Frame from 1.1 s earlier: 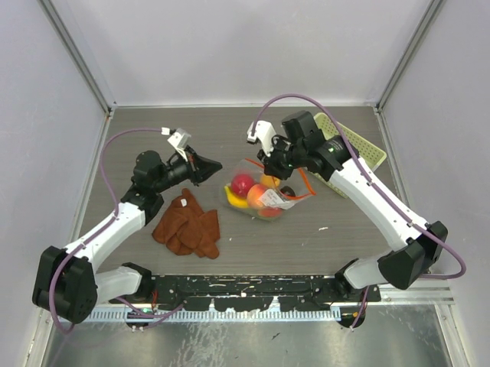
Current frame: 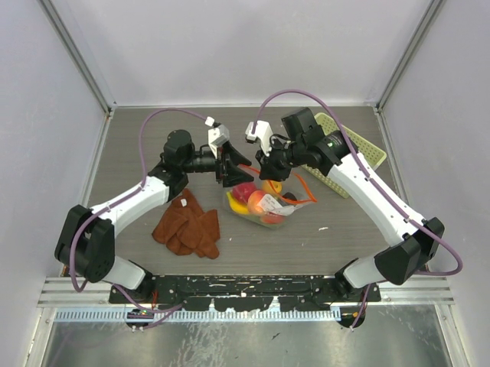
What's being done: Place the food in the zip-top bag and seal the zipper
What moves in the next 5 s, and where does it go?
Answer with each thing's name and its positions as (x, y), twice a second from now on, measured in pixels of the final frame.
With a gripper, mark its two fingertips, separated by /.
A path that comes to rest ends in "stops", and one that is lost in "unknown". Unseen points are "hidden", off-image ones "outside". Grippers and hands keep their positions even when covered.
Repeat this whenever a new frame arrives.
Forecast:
clear zip-top bag of food: (266, 196) (266, 195) (266, 194) (266, 195) (266, 195) (266, 196) (266, 197) (256, 191) (250, 181) (254, 172) (269, 173)
robot's left gripper: (251, 165)/(254, 177) (254, 169)/(254, 170) (239, 161)/(239, 161) (224, 153)/(225, 154) (220, 150)/(227, 160) (242, 153)/(246, 174) (250, 170)/(250, 177) (241, 168)/(242, 169) (219, 155)/(220, 155) (226, 149)/(226, 149) (246, 171)/(247, 172)
robot's right gripper: (260, 177)/(261, 174) (261, 176)/(262, 173) (263, 173)/(264, 170) (267, 175)/(269, 172) (267, 179)/(269, 176) (265, 178)/(267, 175) (264, 179)/(266, 176) (267, 175)/(268, 172) (280, 166)/(282, 164) (292, 150)/(294, 148) (308, 160)/(311, 159)

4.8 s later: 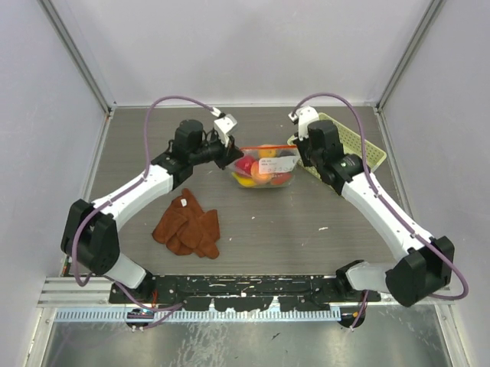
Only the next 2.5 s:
clear zip-top bag of food: (264, 166) (273, 193) (275, 215) stops
robot's left gripper: (243, 154)/(243, 154) (253, 214)/(254, 216) (228, 195)/(248, 215) (145, 175)/(173, 170) (104, 178)/(137, 171) (115, 183)/(146, 177)
robot's right gripper: (305, 150)/(308, 149) (309, 185)/(313, 184) (304, 191)/(330, 186) (332, 168)/(365, 172) (354, 167)/(388, 175) (353, 169)/(387, 177)

